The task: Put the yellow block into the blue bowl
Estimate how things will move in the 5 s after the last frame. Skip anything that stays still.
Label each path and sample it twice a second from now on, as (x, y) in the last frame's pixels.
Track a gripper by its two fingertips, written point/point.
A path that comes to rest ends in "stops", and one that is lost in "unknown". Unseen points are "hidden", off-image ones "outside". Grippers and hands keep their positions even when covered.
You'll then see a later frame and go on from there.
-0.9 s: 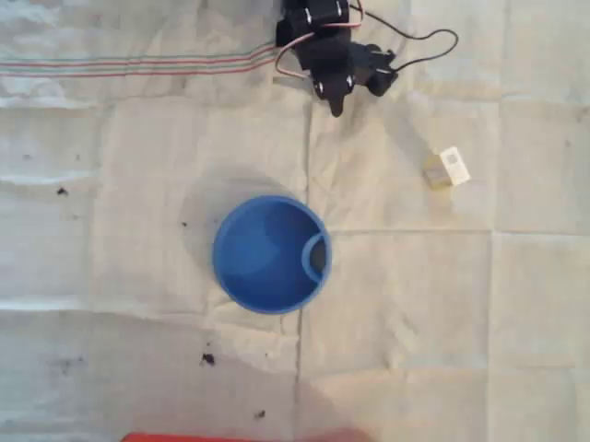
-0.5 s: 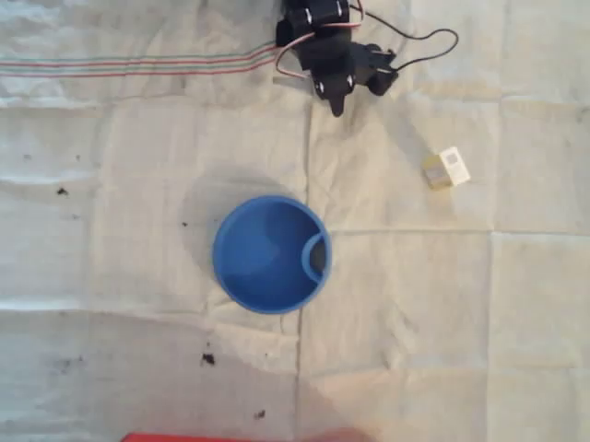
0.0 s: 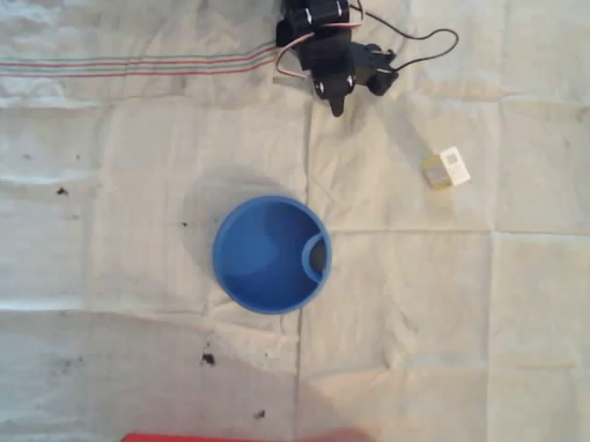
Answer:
gripper: (335, 111)/(335, 111) (336, 112)/(336, 112) (347, 120)/(347, 120) (372, 135)/(372, 135) (387, 127)/(404, 123) (403, 141)/(437, 129) (422, 156)/(454, 141) (431, 149)/(463, 133) (447, 169)/(478, 152) (431, 176)/(462, 162) (432, 175)/(439, 171)

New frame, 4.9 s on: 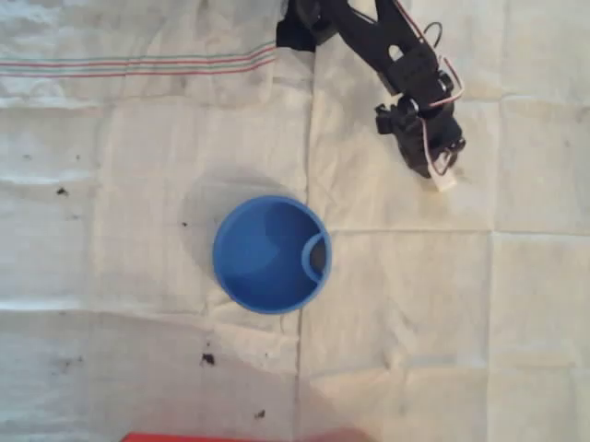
yellow and white block: (439, 172) (444, 170) (344, 228) (294, 251) (277, 250) (260, 250) stops
gripper: (432, 175)/(439, 171) (438, 173)/(446, 171) (351, 225)/(359, 226) (257, 245)/(264, 249) (245, 239)/(251, 244) (245, 242)/(267, 260) (252, 191)/(268, 205) (314, 148)/(314, 148) (357, 106)/(357, 106) (342, 78)/(342, 78) (337, 103)/(337, 103)

